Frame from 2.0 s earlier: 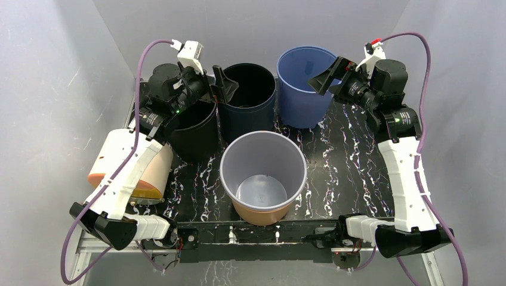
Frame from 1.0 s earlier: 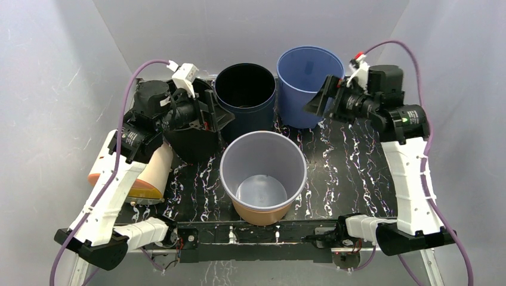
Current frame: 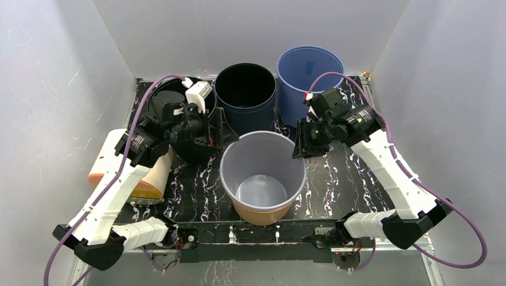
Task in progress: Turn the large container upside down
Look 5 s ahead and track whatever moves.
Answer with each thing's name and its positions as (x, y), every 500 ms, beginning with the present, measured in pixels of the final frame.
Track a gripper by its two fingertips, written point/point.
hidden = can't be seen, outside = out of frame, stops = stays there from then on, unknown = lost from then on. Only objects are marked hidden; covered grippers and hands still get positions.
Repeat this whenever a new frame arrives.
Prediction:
large grey bucket: (263, 175) (260, 159) (249, 147) (249, 147) (249, 147) (249, 147) (250, 147) (261, 144) (274, 142) stops
orange bucket: (263, 182) (262, 167) (249, 153) (249, 153) (249, 153) (249, 153) (249, 153) (259, 151) (270, 149) stops
robot's left gripper: (219, 132)/(238, 137) (217, 123)/(237, 127) (214, 115)/(235, 120) (202, 118)/(226, 121) (172, 133)/(199, 125) (177, 147)/(202, 136) (187, 149)/(210, 137) (203, 150)/(224, 140) (223, 161)/(236, 152) (226, 157)/(233, 152) (230, 148)/(233, 145)
robot's right gripper: (294, 156)/(299, 157) (295, 143)/(296, 143) (280, 128)/(291, 131) (278, 97)/(298, 97) (221, 149)/(240, 134) (221, 168)/(236, 152) (227, 167)/(231, 162) (237, 153)/(237, 153) (241, 151)/(242, 151) stops

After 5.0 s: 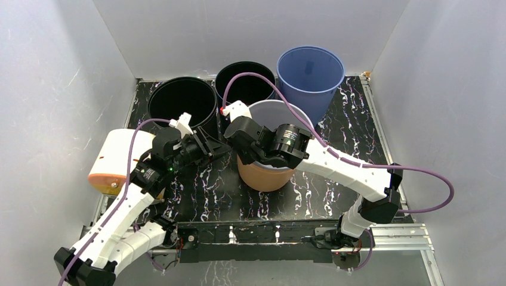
large grey bucket: (274, 142) (274, 143) (274, 145) (274, 145) (275, 142) (274, 131) (275, 123) (277, 111) (319, 85) (371, 84) (395, 105)
robot's left gripper: (227, 151)/(231, 147) (233, 146)/(235, 144) (234, 146)/(236, 145) (235, 147)/(236, 146) (235, 147)/(236, 145) (234, 148)/(235, 146) (230, 148)/(232, 146) (224, 141)/(228, 138) (221, 132)/(230, 129) (253, 135)/(263, 135) (264, 144)/(275, 145)
robot's right gripper: (241, 152)/(241, 151) (241, 152)/(241, 152) (241, 154)/(241, 154) (240, 155)/(240, 154) (239, 153)/(240, 153) (235, 137)/(236, 136) (236, 124)/(236, 124) (243, 103)/(243, 103) (285, 70)/(286, 70) (361, 54)/(361, 54) (370, 73)/(371, 74)

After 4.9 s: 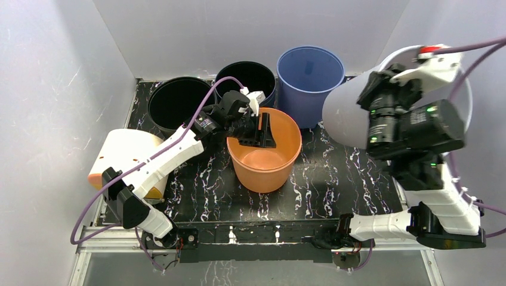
large grey bucket: (397, 103) (385, 117) (369, 121) (363, 123) (345, 126) (327, 129) (333, 141) (333, 148) (331, 147) (331, 145) (306, 137)
orange bucket: (264, 150) (264, 150) (260, 151) (250, 152) (249, 152) (247, 152) (245, 154) (244, 154) (240, 157) (226, 165) (223, 167)
light blue bucket: (309, 87) (309, 87) (309, 87) (309, 87) (309, 87) (307, 77) stops
robot's left gripper: (264, 144)/(275, 145) (254, 145)/(267, 147) (250, 146)/(264, 149) (228, 148)/(244, 152) (230, 126)/(250, 131) (235, 128)/(255, 133) (256, 127)/(274, 132) (284, 120)/(300, 124) (289, 123)/(304, 127) (265, 134)/(283, 139) (270, 129)/(287, 133)
robot's right gripper: (372, 71)/(373, 72) (351, 90)/(352, 90) (332, 96)/(333, 96) (322, 99)/(323, 99) (299, 98)/(300, 98) (304, 106)/(304, 106) (331, 113)/(331, 114) (330, 120)/(330, 120) (333, 119)/(334, 119) (322, 112)/(323, 112) (317, 107)/(317, 108)

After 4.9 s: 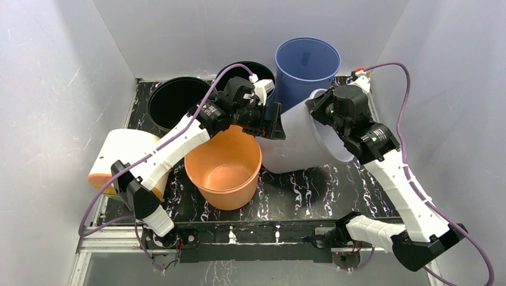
large grey bucket: (307, 134) (304, 147) (302, 156) (303, 154) (304, 148) (306, 146) (308, 145) (308, 145) stops
robot's left gripper: (268, 133)/(285, 137) (271, 129)/(288, 133) (265, 124)/(283, 125) (259, 127)/(277, 126) (270, 128)/(286, 128) (267, 134)/(283, 133) (265, 120)/(282, 121) (265, 126)/(282, 127) (275, 126)/(290, 128) (276, 125)/(291, 125) (278, 123)/(292, 122)
robot's right gripper: (309, 102)/(309, 102) (328, 124)/(334, 130) (332, 137)/(351, 151) (337, 130)/(356, 142) (339, 145)/(349, 150) (342, 145)/(343, 146) (343, 148)/(345, 149) (344, 150)/(345, 151) (344, 152)/(345, 153) stops

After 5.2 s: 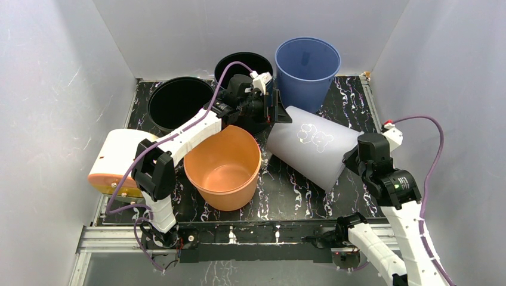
large grey bucket: (313, 145) (310, 137) (304, 127) (302, 132) (332, 136) (354, 129) (353, 125) (355, 99) stops
robot's left gripper: (278, 122)/(292, 121) (279, 105)/(292, 104) (293, 101)/(303, 102) (296, 100)/(304, 100) (295, 101)/(304, 102) (303, 114)/(312, 112) (296, 112)/(307, 113) (266, 109)/(280, 118) (260, 119)/(276, 126) (248, 116)/(266, 124) (238, 117)/(258, 124)
robot's right gripper: (346, 155)/(347, 156) (335, 159)/(336, 160) (317, 173)/(318, 174) (316, 182)/(317, 182) (317, 183)/(317, 184) (317, 180)/(320, 190) (321, 161)/(332, 176) (329, 118)/(342, 134) (338, 108)/(353, 123) (320, 68)/(338, 80) (282, 50)/(303, 57)

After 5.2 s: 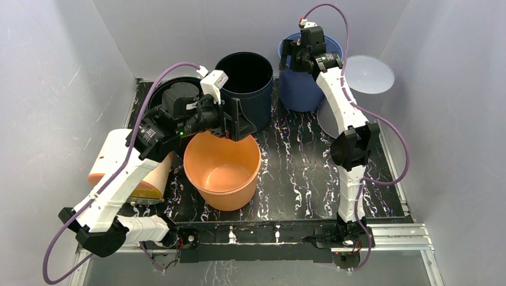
light blue bucket: (309, 71) (309, 71) (308, 75) (304, 87) (299, 110) (300, 130) (301, 150) (295, 156) (298, 157) stops
robot's left gripper: (237, 122)/(256, 128) (237, 121)/(257, 127) (237, 121)/(257, 127) (238, 122)/(258, 128) (242, 121)/(260, 126) (248, 121)/(267, 127) (256, 122)/(273, 128) (252, 121)/(270, 122) (254, 125)/(272, 124) (259, 129)/(275, 127) (264, 131)/(278, 129)
robot's right gripper: (281, 63)/(300, 65) (281, 66)/(292, 65) (279, 66)/(282, 66) (273, 67)/(274, 67) (279, 89)/(280, 89) (299, 110)/(299, 110) (323, 146)/(324, 146) (326, 157)/(326, 158) (330, 160)/(331, 161) stops

